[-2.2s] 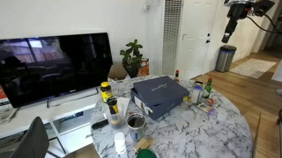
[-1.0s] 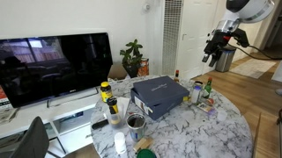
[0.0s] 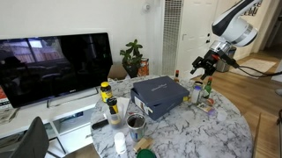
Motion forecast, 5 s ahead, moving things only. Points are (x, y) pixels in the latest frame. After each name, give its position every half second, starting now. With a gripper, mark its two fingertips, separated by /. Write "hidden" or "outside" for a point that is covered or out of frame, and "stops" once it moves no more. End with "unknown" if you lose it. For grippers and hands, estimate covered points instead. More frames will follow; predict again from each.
blue shoebox lid: (161, 90) (161, 90) (161, 90) (161, 90) (161, 90) (161, 90) (161, 90) (160, 90) (160, 91) (163, 88) (166, 77)
gripper: (201, 80)/(192, 75) (199, 89)/(189, 82) (197, 95)/(188, 88) (194, 98)/(186, 91) (189, 97)/(182, 89) (187, 97)/(181, 88) (185, 96)/(180, 87) (182, 94)/(180, 90) (180, 89)/(180, 87) (180, 79)/(180, 79) (180, 62)/(180, 62)

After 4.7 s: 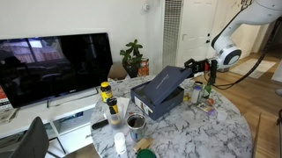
blue shoebox lid: (165, 84) (167, 70) (174, 73) (174, 81) (178, 82) (187, 78) (198, 79) (208, 85) (209, 91) (208, 92) (222, 121)
gripper: (180, 72)/(180, 72) (181, 53)/(181, 53) (186, 45)/(186, 45) (185, 60)/(185, 60) (186, 59)/(186, 59) (194, 51)/(194, 51) (205, 49)/(205, 49) (210, 60)/(210, 60) (209, 75)/(209, 75) (204, 81)/(201, 82) (204, 68)/(197, 64)

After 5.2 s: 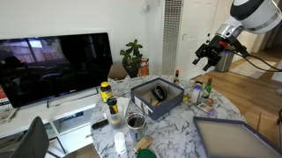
blue shoebox lid: (232, 142) (215, 139) (215, 139) (215, 139) (215, 139) (215, 139) (215, 139) (213, 139) (206, 139) (197, 137) (190, 132)
gripper: (204, 71)/(194, 65) (201, 77)/(191, 71) (207, 76)/(197, 74) (225, 88)/(213, 87) (229, 93)/(216, 93) (236, 112)/(223, 114) (242, 127)/(230, 129) (241, 133)/(233, 134) (231, 135)/(230, 135) (224, 135)/(223, 135) (217, 132)/(217, 132)

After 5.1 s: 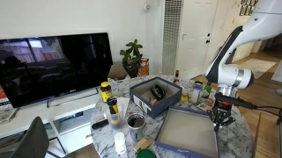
black glasses case: (158, 92) (158, 92) (158, 92) (158, 92) (158, 92) (158, 92) (158, 92) (158, 92) (156, 90) (154, 88) (155, 87)
gripper: (217, 132)/(216, 132) (218, 133)/(218, 133) (222, 132)/(213, 129) (211, 109)/(195, 103) (190, 90)/(176, 85) (179, 93)/(166, 88) (176, 100)/(165, 96) (173, 100)/(168, 99) (171, 97)/(171, 97) (171, 94)/(171, 94) (175, 91)/(175, 91)

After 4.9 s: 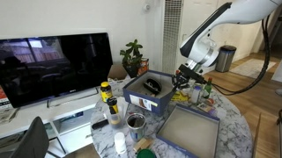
blue shoebox: (151, 92) (162, 97) (170, 101) (173, 106) (176, 110) (179, 112) (181, 114) (176, 114) (176, 110) (177, 106) (179, 107)
black glasses case: (152, 86) (162, 90) (168, 93) (170, 98) (171, 101) (173, 103) (175, 104) (171, 105) (172, 102) (172, 99) (175, 100)
small wooden block: (153, 96) (163, 101) (171, 106) (173, 110) (175, 115) (177, 117) (179, 118) (174, 118) (174, 114) (175, 111) hidden
gripper: (173, 92)/(173, 91) (185, 94)/(185, 93) (199, 101)/(198, 100) (199, 104)/(199, 103) (202, 110)/(201, 109) (206, 114)/(205, 114) (205, 114)/(205, 114) (201, 114)/(200, 114) (201, 112)/(200, 111) (202, 107)/(202, 107) (205, 106)/(204, 106)

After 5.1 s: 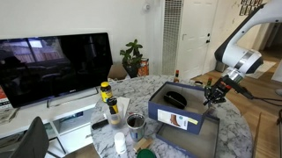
blue shoebox: (179, 107) (183, 109) (184, 110) (185, 111) (187, 110) (189, 109) (189, 109) (189, 108) (190, 108) (193, 110) (193, 108)
black glasses case: (175, 100) (177, 102) (178, 104) (179, 104) (180, 104) (180, 103) (181, 103) (181, 102) (182, 103) stops
gripper: (205, 106)/(205, 106) (207, 106)/(207, 106) (209, 106)/(209, 106) (211, 106)/(210, 106) (211, 105)/(211, 105) (213, 103)/(213, 103) (213, 100)/(213, 100) (214, 99)/(213, 99) (215, 100)/(215, 100) (219, 101)/(218, 101) (220, 100)/(220, 99)

